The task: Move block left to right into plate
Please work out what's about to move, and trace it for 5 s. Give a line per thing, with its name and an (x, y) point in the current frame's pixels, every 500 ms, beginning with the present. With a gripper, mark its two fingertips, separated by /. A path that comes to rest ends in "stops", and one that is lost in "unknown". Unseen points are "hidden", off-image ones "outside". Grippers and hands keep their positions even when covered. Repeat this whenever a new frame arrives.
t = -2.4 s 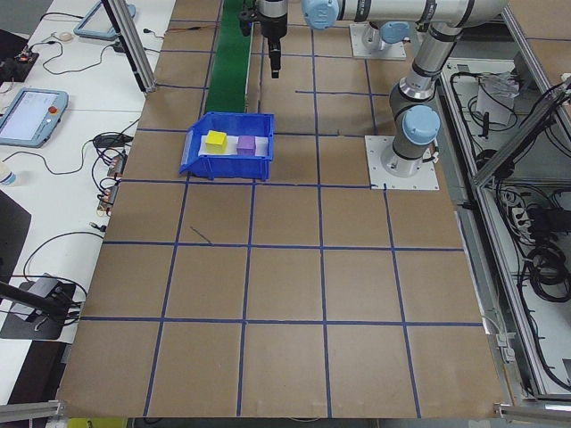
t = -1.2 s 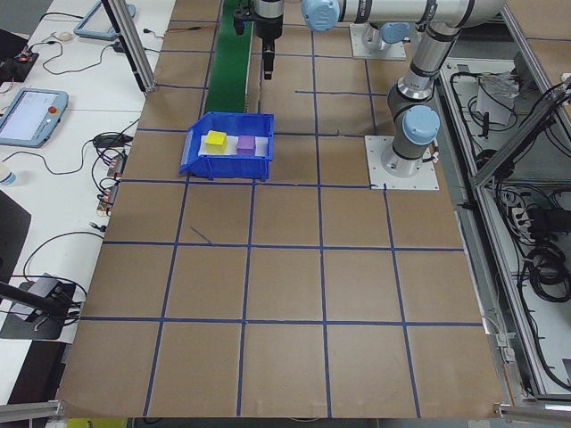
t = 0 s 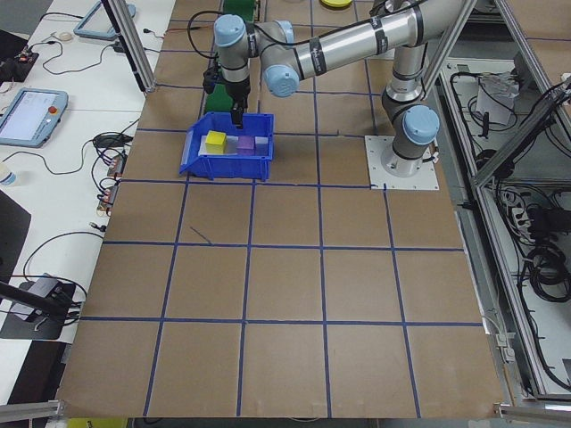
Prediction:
purple block: (246, 145) (246, 145) (245, 145) (242, 132) (236, 107) (232, 91) (229, 81) hidden hidden hidden hidden
robot's left gripper: (240, 133)/(245, 114) (243, 145)/(249, 126) (244, 150)/(249, 135) (244, 149)/(246, 143) (234, 116)/(236, 110) (233, 76)/(235, 70) (227, 76)/(230, 61) (225, 86)/(229, 69) (215, 88)/(220, 71) (206, 124)/(214, 107) (208, 140)/(216, 122)

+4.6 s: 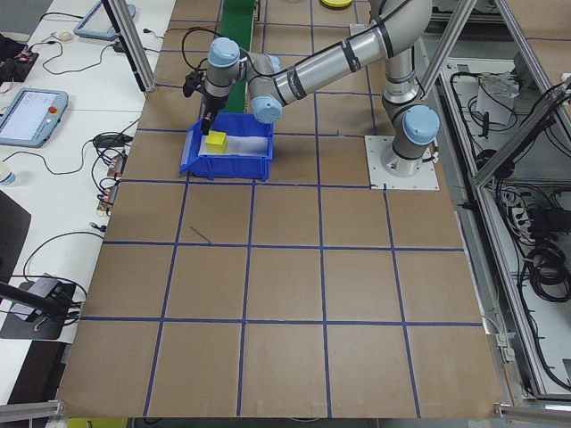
purple block: hidden hidden (228, 60) (229, 57) (230, 53) (230, 49) (231, 44) (231, 40) (232, 37) hidden hidden
yellow block: (216, 142) (216, 142) (216, 142) (216, 142) (216, 142) (216, 142) (216, 142) (214, 141) (210, 129) (207, 97) (213, 95)
robot's left gripper: (206, 127)/(214, 110) (208, 141)/(216, 123) (209, 144)/(217, 127) (211, 147)/(218, 129) (211, 148)/(218, 129) (212, 148)/(220, 129) (215, 147)/(221, 132) (215, 145)/(219, 135) (208, 135)/(213, 125) (207, 93)/(212, 82) (219, 73)/(222, 63)
robot's right gripper: outside outside outside outside outside (248, 0)/outside outside outside (246, 2)/outside (238, 11)/(239, 2) (237, 15)/(238, 7)

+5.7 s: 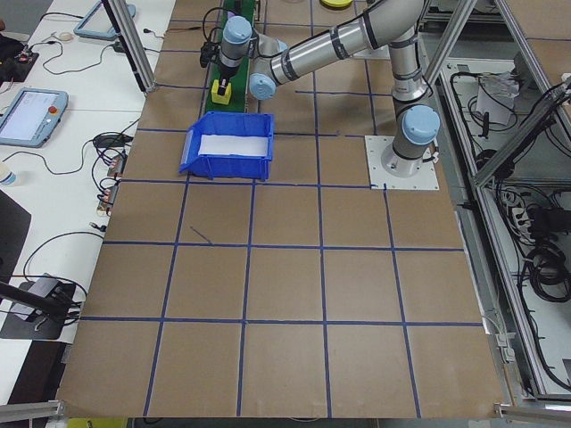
yellow block: (221, 92) (222, 86) (223, 81) (223, 75) (224, 70) (225, 65) (226, 60) (227, 55) (228, 50) (228, 46) (229, 41)
robot's left gripper: (220, 93)/(225, 73) (220, 91)/(224, 72) (248, 84)/(251, 67) (268, 80)/(269, 63) stops
robot's right gripper: (238, 23)/(238, 20) (240, 19)/(240, 18) outside outside outside outside outside (241, 1)/outside (233, 12)/(238, 9) (229, 21)/(235, 19) (228, 27)/(235, 26)

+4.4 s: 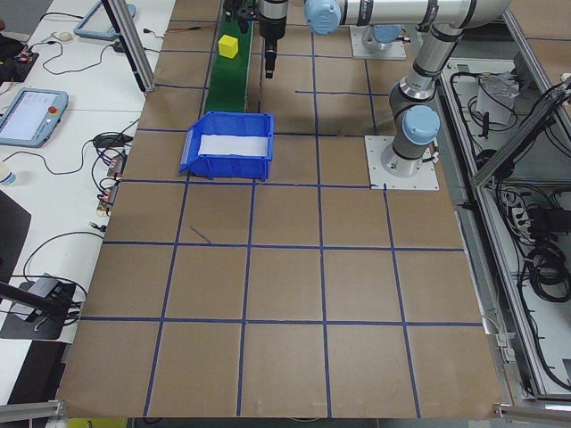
yellow block: (228, 46) (229, 42) (229, 38) (229, 35) (230, 30) (230, 25) (230, 22) hidden hidden hidden hidden
robot's right gripper: (229, 20)/(236, 18) (228, 26)/(235, 25) (229, 34)/(235, 31) (231, 34)/(233, 33) (233, 28)/(233, 27) (234, 19)/(234, 19) (236, 16)/(236, 16) (245, 1)/(245, 1) outside outside outside

